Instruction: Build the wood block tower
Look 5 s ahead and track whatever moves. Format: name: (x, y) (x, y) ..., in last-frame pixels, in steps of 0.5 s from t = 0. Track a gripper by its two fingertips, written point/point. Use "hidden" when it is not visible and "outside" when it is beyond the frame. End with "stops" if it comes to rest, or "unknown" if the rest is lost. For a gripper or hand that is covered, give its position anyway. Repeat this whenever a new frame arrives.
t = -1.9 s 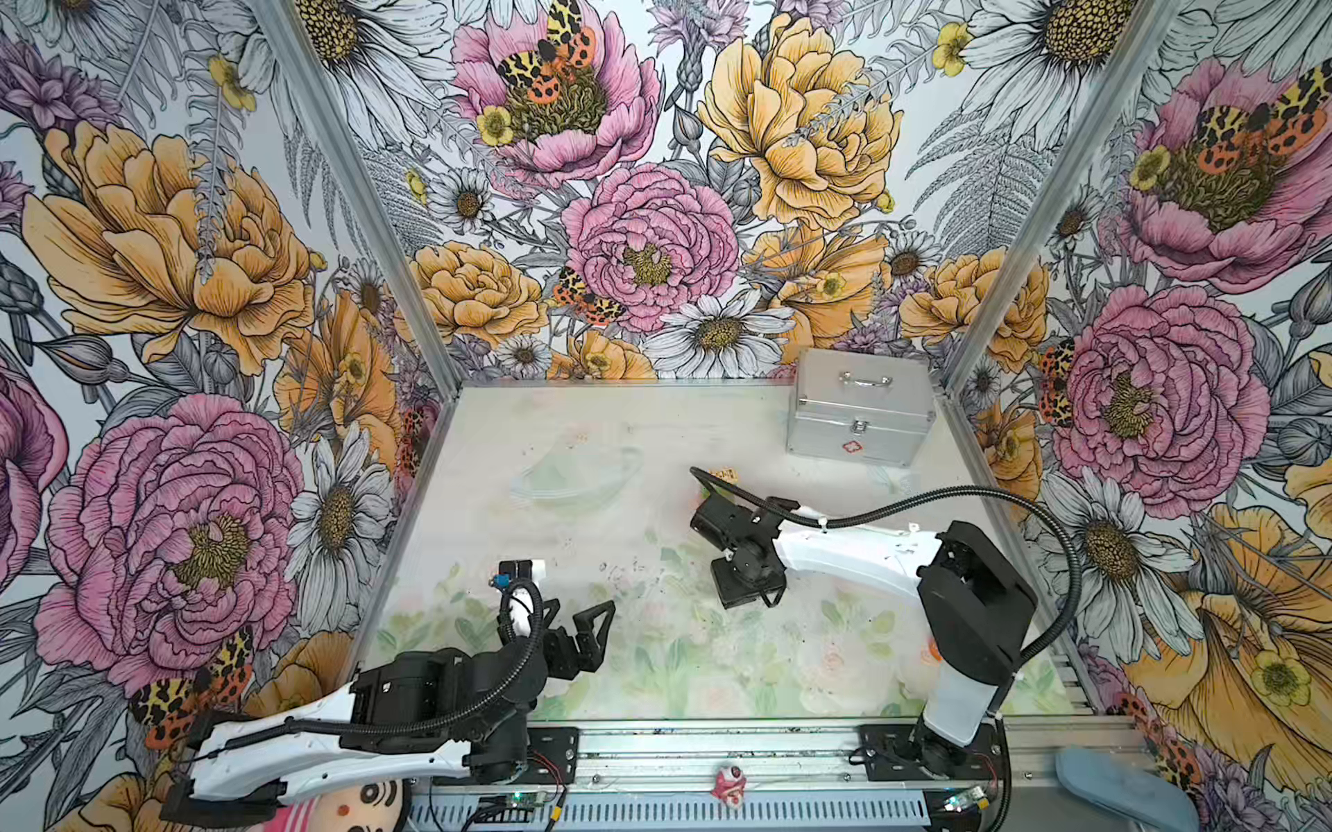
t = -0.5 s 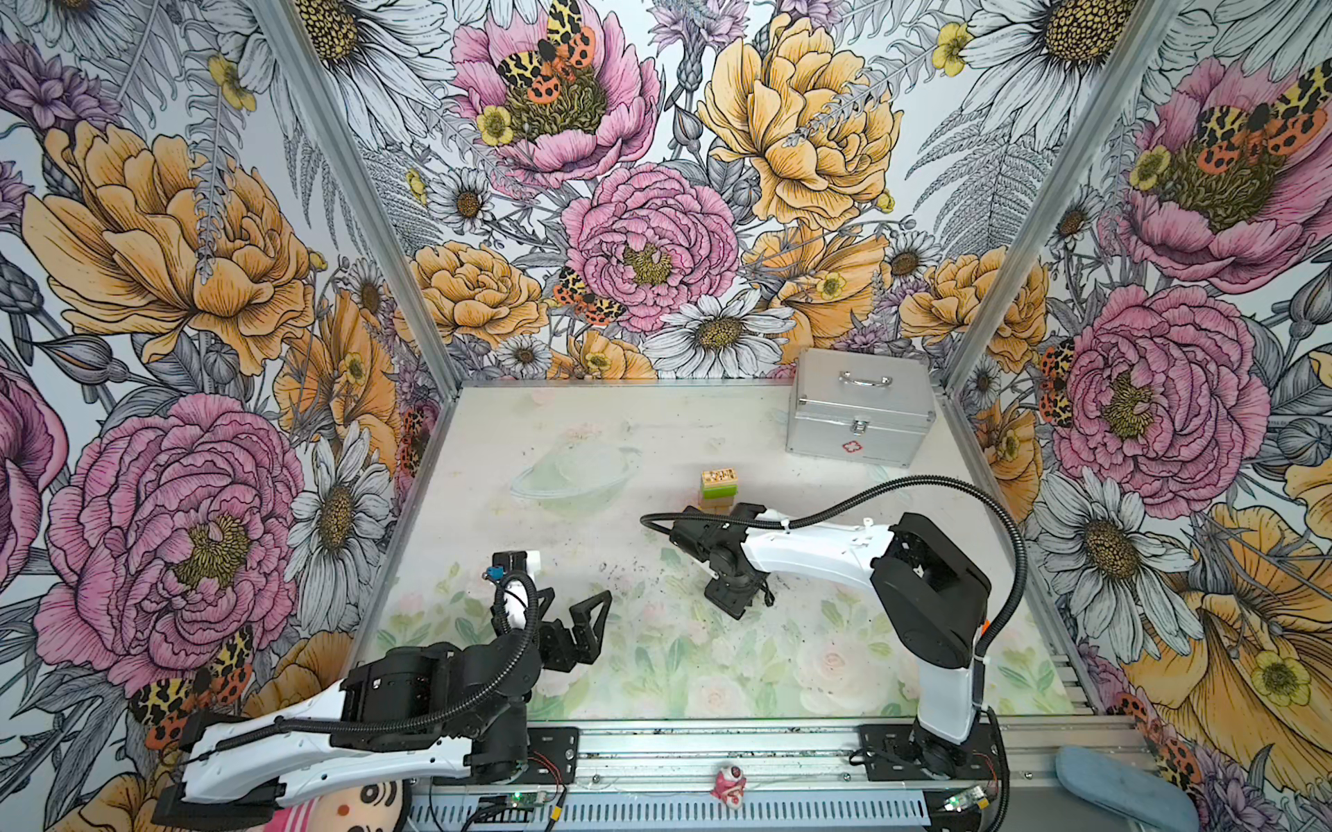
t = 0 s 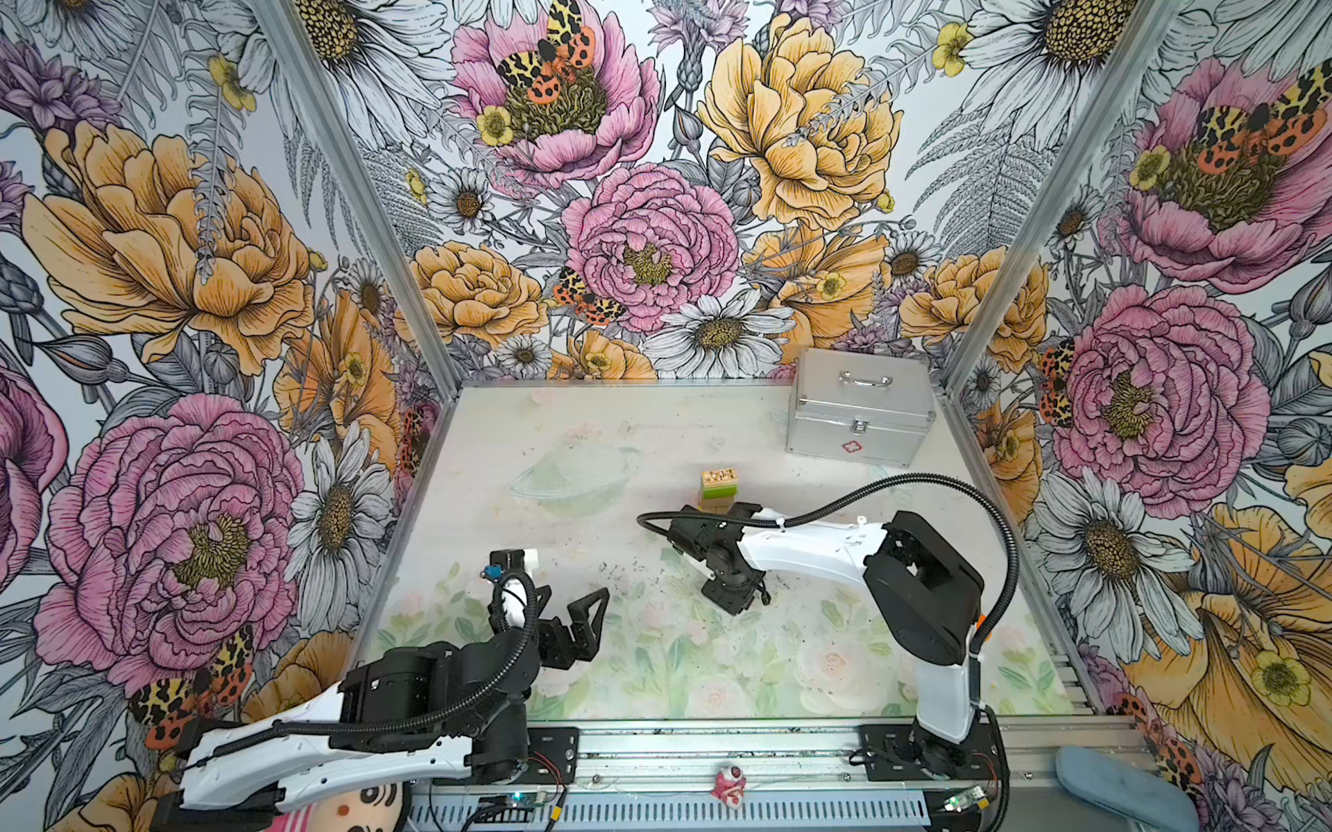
left gripper: (608, 589)/(549, 587) (607, 587)/(549, 584) (608, 574)/(551, 572) (619, 552)/(569, 550) (622, 541)/(580, 535) (629, 530)/(594, 524) (639, 519)/(610, 513) (640, 513)/(613, 507) stops
right gripper: (708, 589)/(710, 570) (702, 573)/(708, 557) (694, 522)/(703, 508) (693, 459)/(704, 447) (709, 457)/(723, 448) (718, 458)/(734, 452) (722, 455)/(738, 453) (720, 469)/(736, 467) stops

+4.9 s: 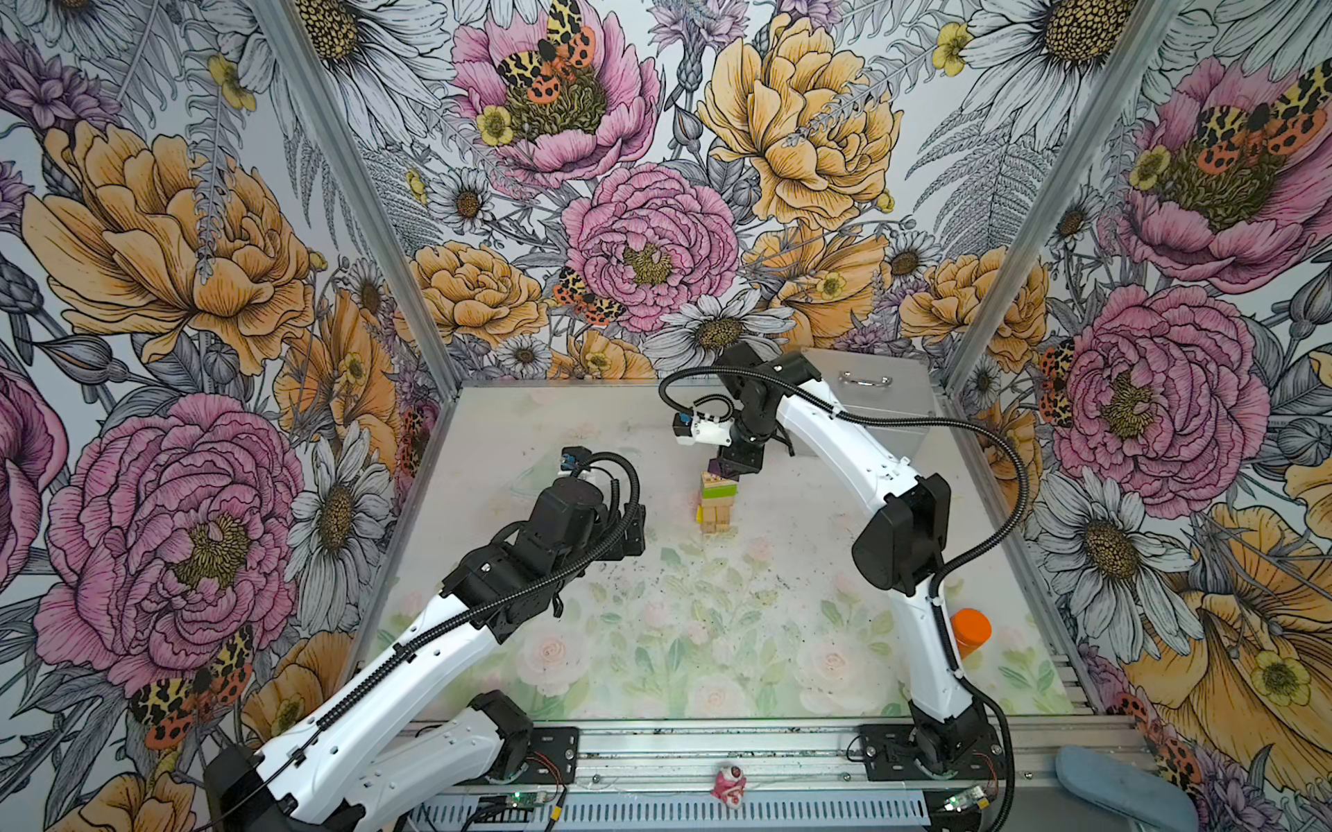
left gripper: (645, 505)/(618, 499) (645, 505)/(618, 499) (645, 505)/(618, 499) (643, 503)/(608, 499) (626, 514)/(570, 512) stops
right gripper: (714, 468)/(730, 466) (714, 468)/(730, 466) (712, 470)/(735, 468) (708, 445)/(728, 441) (720, 456)/(718, 439) (745, 472)/(743, 453) (741, 481)/(739, 462) (739, 486)/(737, 465) (739, 480)/(737, 461) stops

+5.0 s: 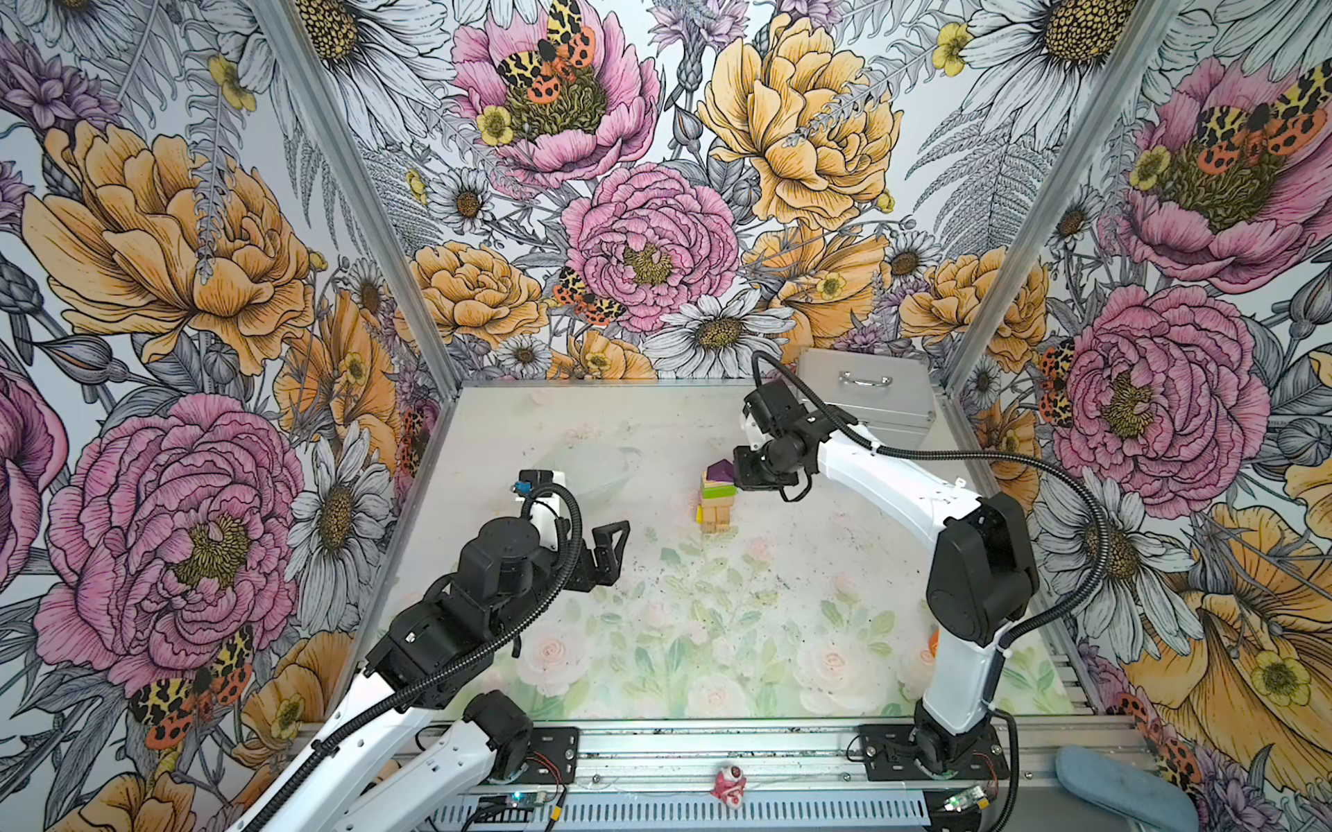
right gripper: (735, 474)/(733, 456) (737, 470)/(735, 451) (761, 457)/(759, 439) (752, 471)/(750, 452) (738, 482)/(736, 463) (735, 480)/(733, 461) stops

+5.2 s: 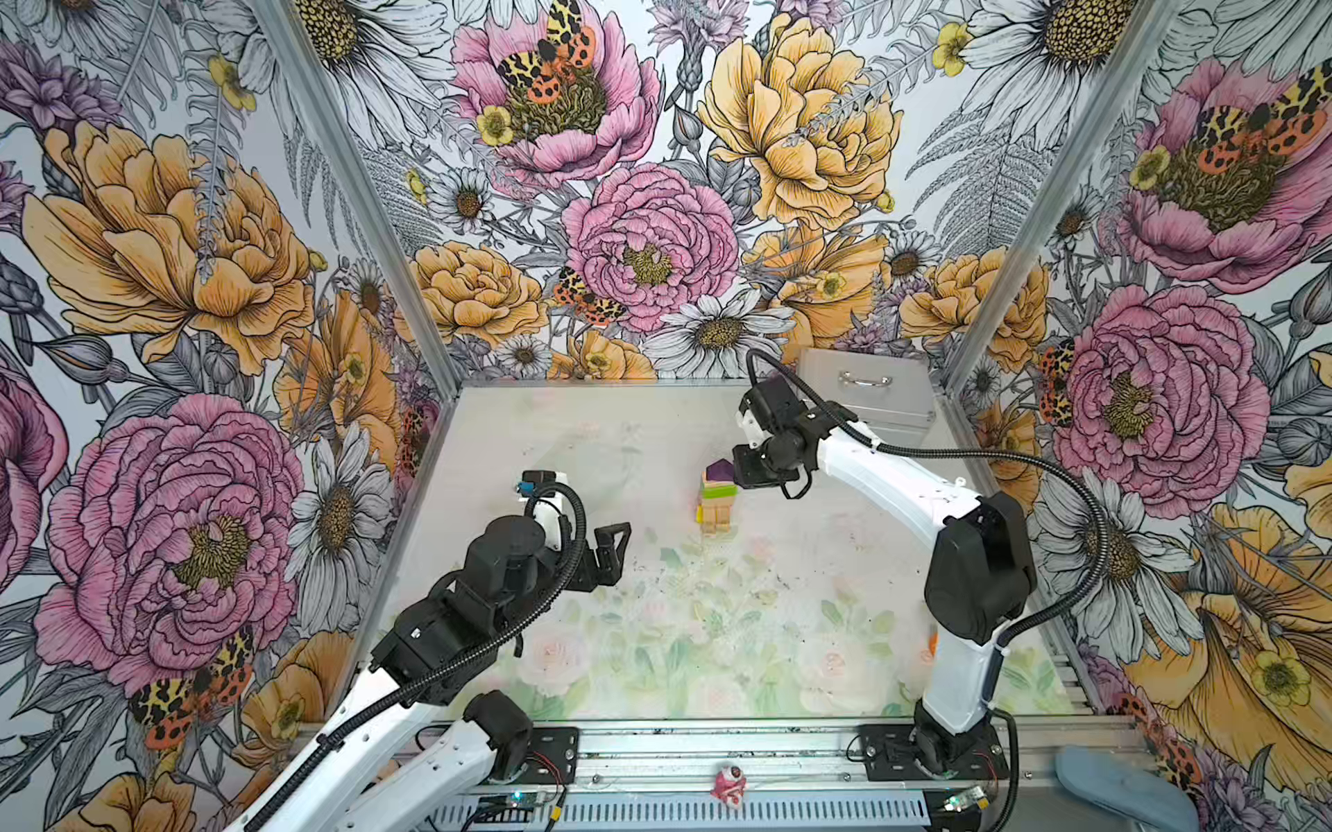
left gripper: (631, 524)/(576, 522) (631, 524)/(576, 522) (631, 524)/(576, 522) (631, 524)/(576, 522) (659, 483)/(630, 477) (690, 428)/(681, 420) (697, 411)/(692, 404) (696, 423)/(692, 417) (703, 441)/(699, 436) (713, 456)/(709, 451) (708, 453)/(704, 449)
right gripper: (735, 472)/(733, 453) (733, 469)/(731, 450) (731, 469)/(729, 451) (728, 465)/(726, 448) (749, 468)/(752, 451) (775, 496)/(781, 478) stops

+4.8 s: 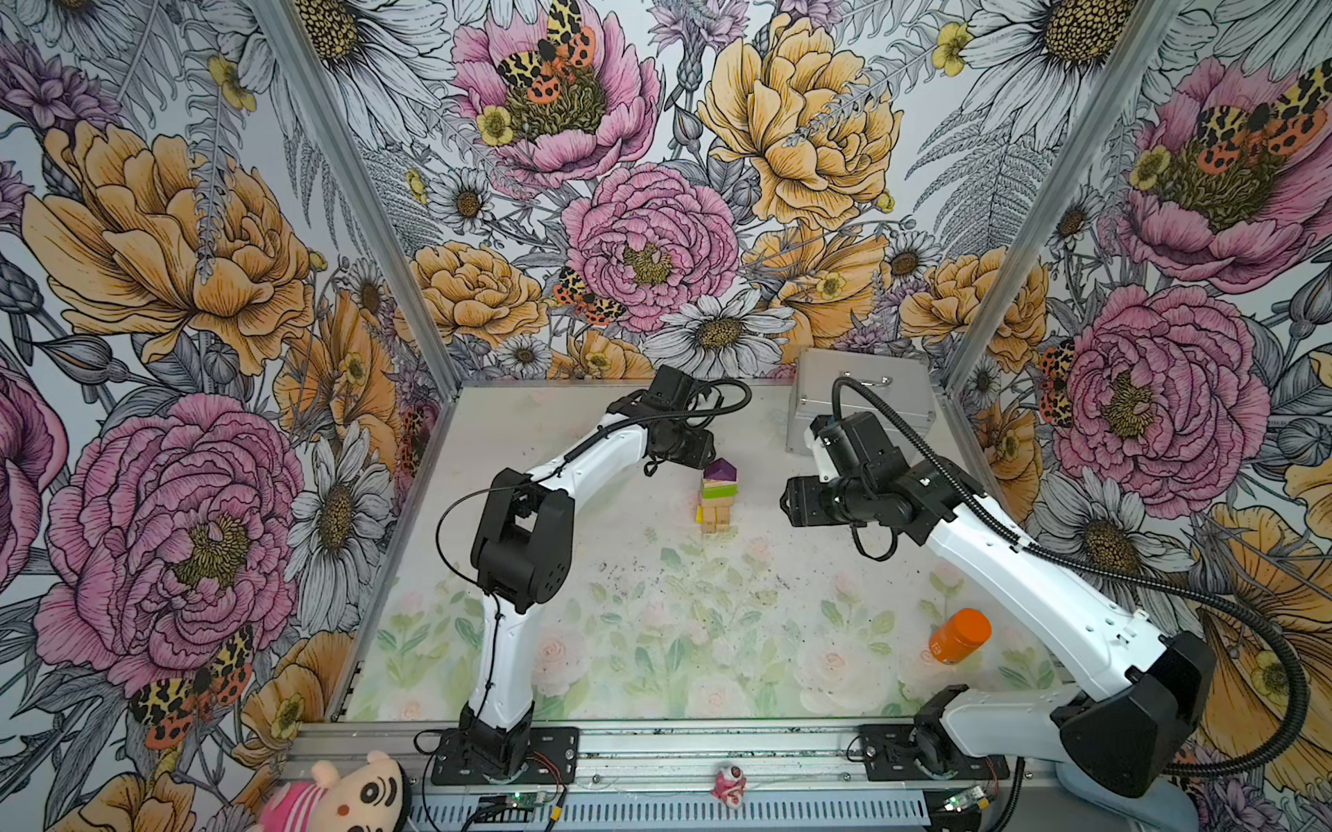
left gripper: (712, 456)/(708, 451) (703, 449)/(699, 445) (662, 441)/(649, 433) (601, 483)/(553, 490) (561, 496)/(486, 516) (552, 489)/(483, 503) (544, 480)/(479, 492) stops
right gripper: (780, 505)/(787, 487) (780, 503)/(789, 485) (814, 499)/(816, 476) (864, 513)/(902, 506) (897, 526)/(978, 543) (900, 507)/(977, 525) (892, 490)/(964, 507) (877, 481)/(946, 495) stops

